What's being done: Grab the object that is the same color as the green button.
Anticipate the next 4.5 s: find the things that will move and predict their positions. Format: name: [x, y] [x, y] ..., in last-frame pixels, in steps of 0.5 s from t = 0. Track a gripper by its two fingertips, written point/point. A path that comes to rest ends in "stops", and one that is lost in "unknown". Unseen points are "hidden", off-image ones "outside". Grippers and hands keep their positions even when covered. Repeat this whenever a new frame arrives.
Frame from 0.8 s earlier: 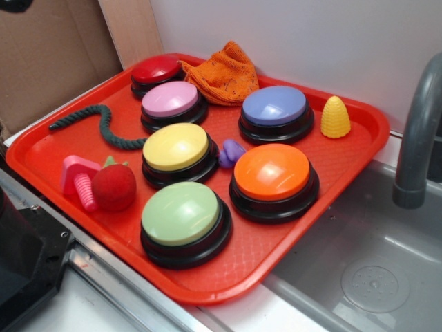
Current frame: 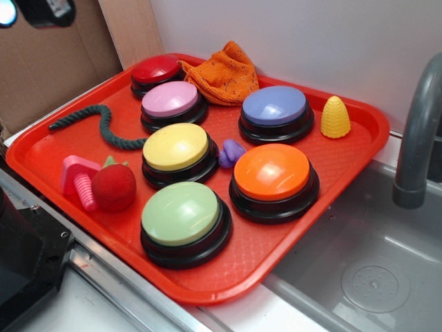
dark green rope: [104, 125] [104, 125] [104, 125] [104, 125] [104, 125] [105, 125] [107, 125] [108, 105] [110, 85] [110, 69]
robot's right gripper: [14, 26]/[62, 25] [44, 54]/[98, 37] [69, 82]/[115, 64] [76, 115]/[118, 96] [89, 126]/[130, 109] [99, 125]/[132, 112] [108, 121]/[124, 114] [108, 105]/[120, 102] [119, 50]/[132, 50] [146, 29]/[156, 32]

